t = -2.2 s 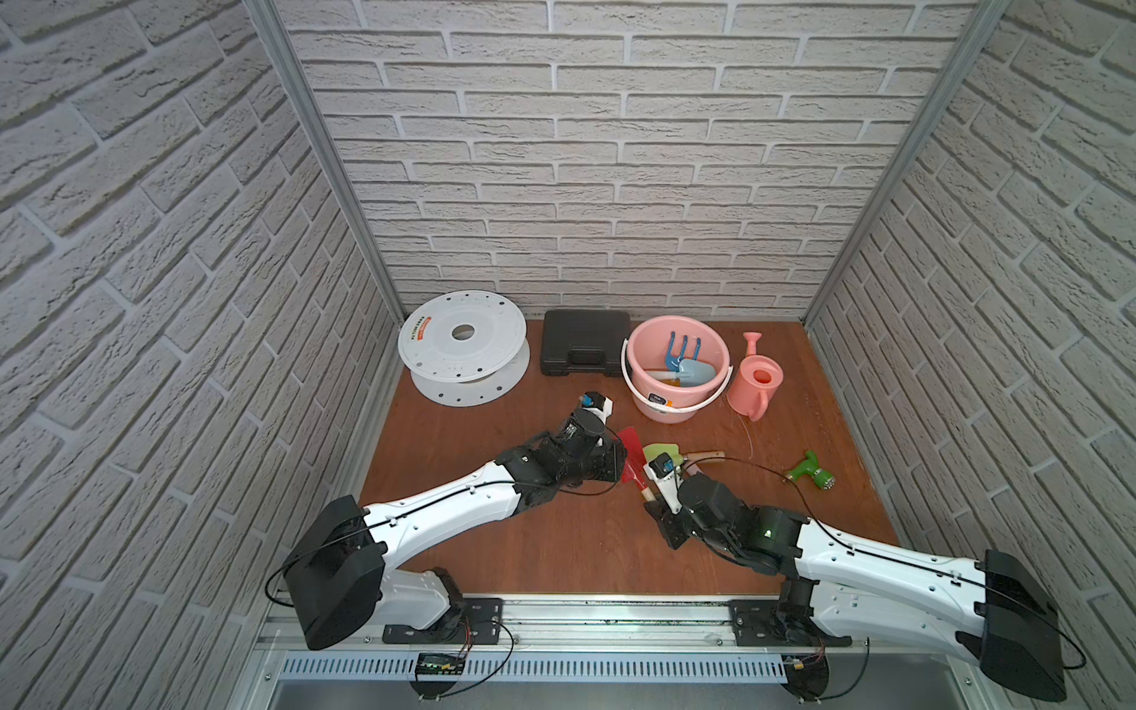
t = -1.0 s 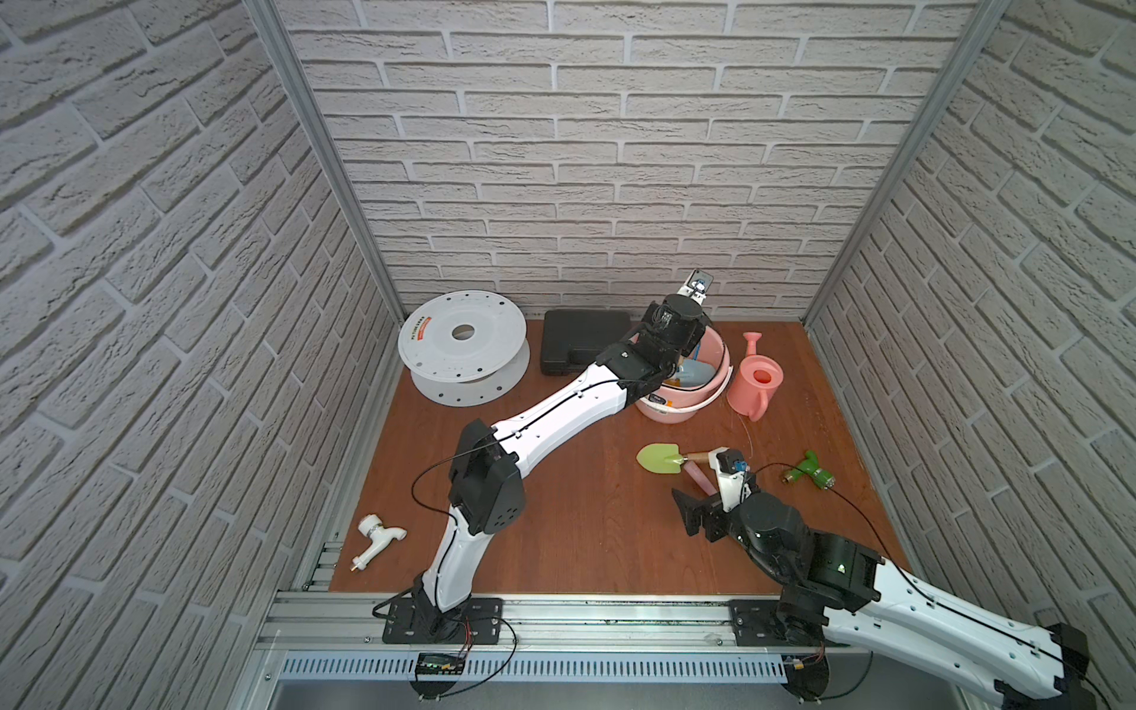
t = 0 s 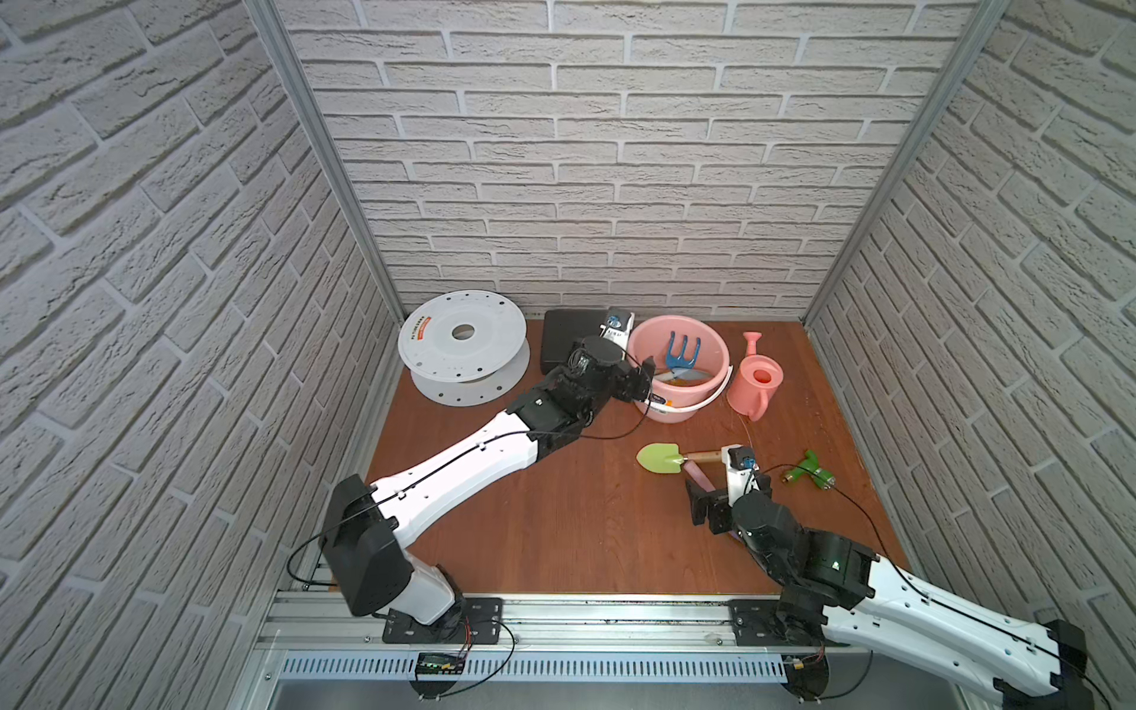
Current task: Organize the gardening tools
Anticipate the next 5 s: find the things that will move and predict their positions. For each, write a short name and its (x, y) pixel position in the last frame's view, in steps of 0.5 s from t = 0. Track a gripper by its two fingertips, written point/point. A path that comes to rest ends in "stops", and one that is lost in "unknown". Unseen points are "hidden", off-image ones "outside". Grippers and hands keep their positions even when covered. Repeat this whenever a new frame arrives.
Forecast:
green shovel with wooden handle: (675, 458) (675, 458) (675, 458) (675, 458) (678, 457) (683, 454) (679, 454) (671, 444) (652, 441) (653, 437) (662, 399)
robot's left gripper: (604, 344)/(651, 361) (573, 412)/(617, 427) (575, 412)/(620, 427) (577, 413)/(621, 428) (577, 413)/(621, 428) (577, 413)/(621, 428) (578, 413)/(622, 429) (578, 416)/(622, 430) (599, 421)/(631, 429) (632, 429)/(637, 430) (645, 395)/(647, 395)
robot's right gripper: (688, 481)/(734, 471) (686, 481)/(727, 475) (687, 469)/(726, 472) (679, 443)/(718, 449) (671, 465)/(702, 470) (678, 469)/(696, 471) (679, 478)/(690, 479) (676, 473)/(688, 472) (657, 477)/(667, 472) (655, 478)/(664, 472) (659, 472)/(685, 458)

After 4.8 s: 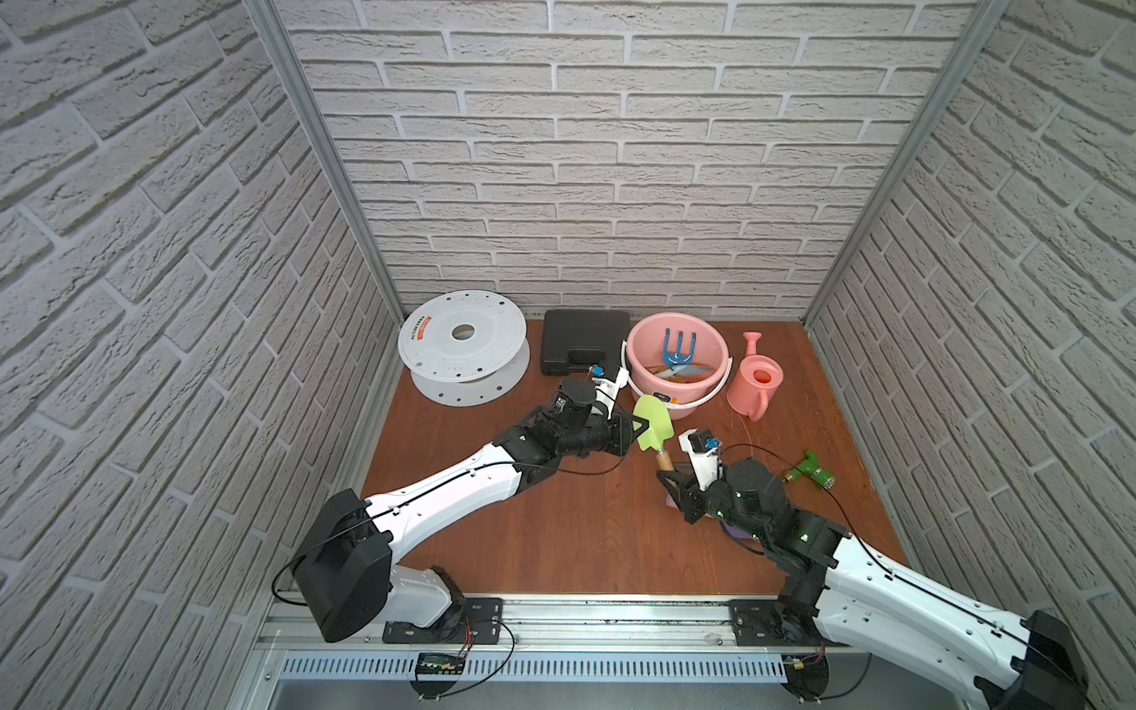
green shovel with wooden handle: (657, 435) (671, 344) (659, 347) (648, 350) stops
purple shovel with pink handle: (726, 515) (726, 515) (726, 515) (726, 515) (726, 515) (726, 515) hidden (731, 513) (741, 516) (756, 522) (759, 529)
robot's left gripper: (644, 422)/(646, 423) (659, 334)/(660, 335) (664, 326)/(676, 332) (615, 338)/(660, 356) (550, 411)/(595, 424) (548, 417)/(592, 428) stops
robot's right gripper: (657, 475)/(668, 468) (670, 464)/(705, 452) (673, 466)/(711, 455) (679, 461)/(722, 460) (684, 480)/(717, 494) (682, 503)/(717, 533) (670, 481)/(701, 515) (691, 481)/(715, 518) (702, 480)/(727, 520) (716, 489)/(747, 521) (702, 474)/(720, 486)

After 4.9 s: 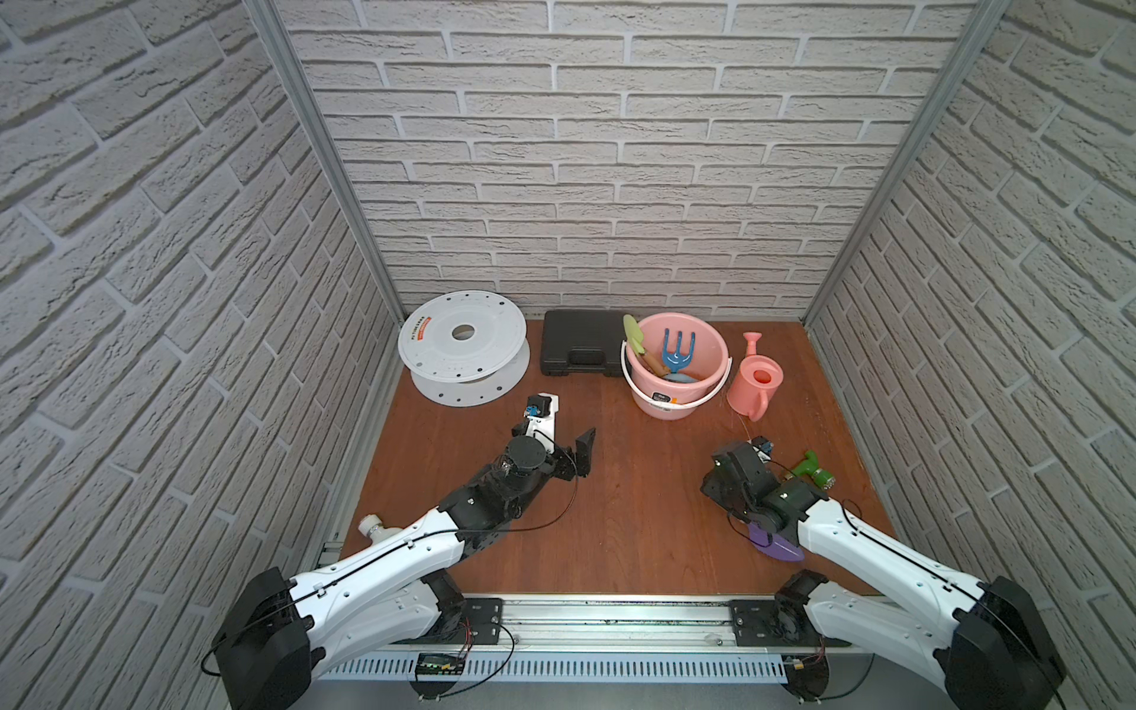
purple shovel with pink handle: (760, 529) (758, 529) (754, 529) (754, 526) (742, 511) (737, 508) (728, 451) (676, 430) (678, 412) (680, 394) (682, 380)
robot's left gripper: (549, 420)/(594, 431) (550, 421)/(594, 432) (550, 421)/(594, 432) (550, 422)/(594, 433) (550, 422)/(594, 433) (550, 422)/(594, 433) (559, 422)/(602, 434) (636, 391)/(662, 404) (663, 411)/(680, 422) (681, 407)/(682, 408) (677, 344)/(679, 345)
robot's right gripper: (707, 477)/(724, 490) (691, 479)/(709, 490) (695, 499)/(713, 511) (713, 505)/(744, 529) (713, 515)/(730, 531) (714, 518)/(723, 526) (717, 475)/(727, 477) (674, 457)/(684, 453) (680, 457)/(689, 453) (678, 457)/(687, 453) (682, 456)/(722, 447)

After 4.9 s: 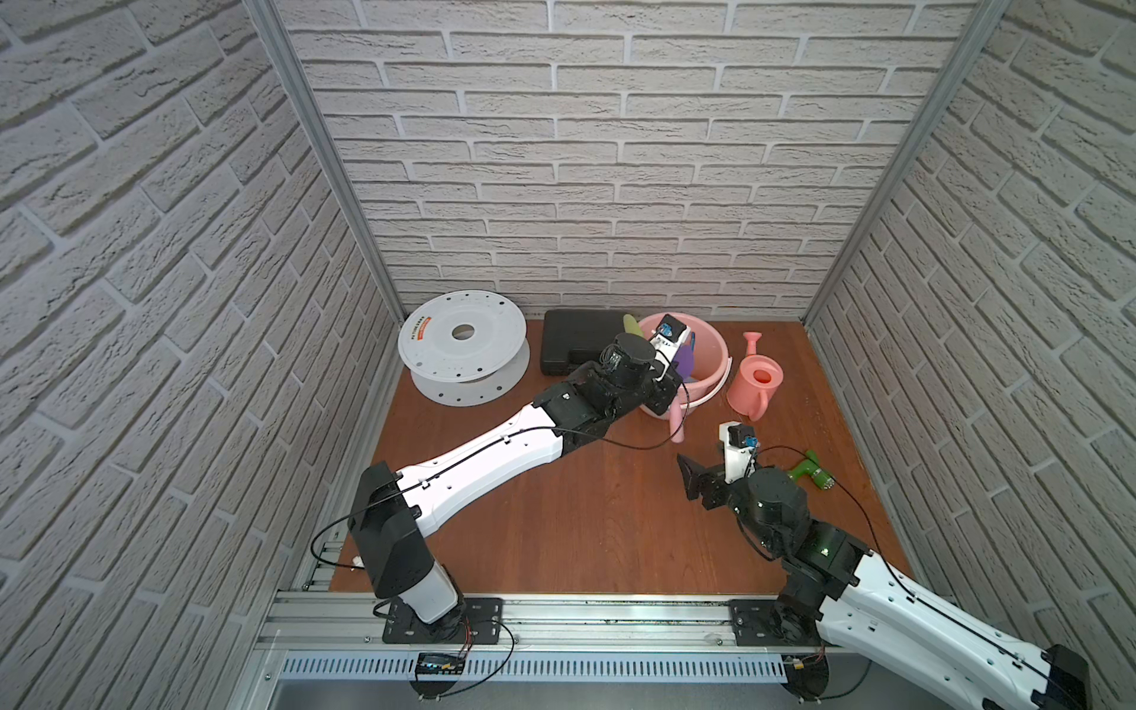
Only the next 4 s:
purple shovel with pink handle: (682, 380) hidden hidden hidden hidden (659, 366) stops
robot's left gripper: (675, 364)/(676, 365) (685, 298)/(687, 299) (661, 321)/(695, 341) (632, 295)/(679, 315) (571, 333)/(620, 347) (437, 417)/(483, 410) (426, 411)/(469, 408) (437, 413)/(480, 413) (441, 412)/(483, 413)
robot's right gripper: (678, 456)/(716, 446) (688, 454)/(732, 447) (691, 454)/(736, 448) (693, 452)/(739, 447) (698, 449)/(745, 445) (722, 435)/(772, 437) (732, 419)/(778, 421) (723, 411)/(767, 411) (722, 410)/(766, 410)

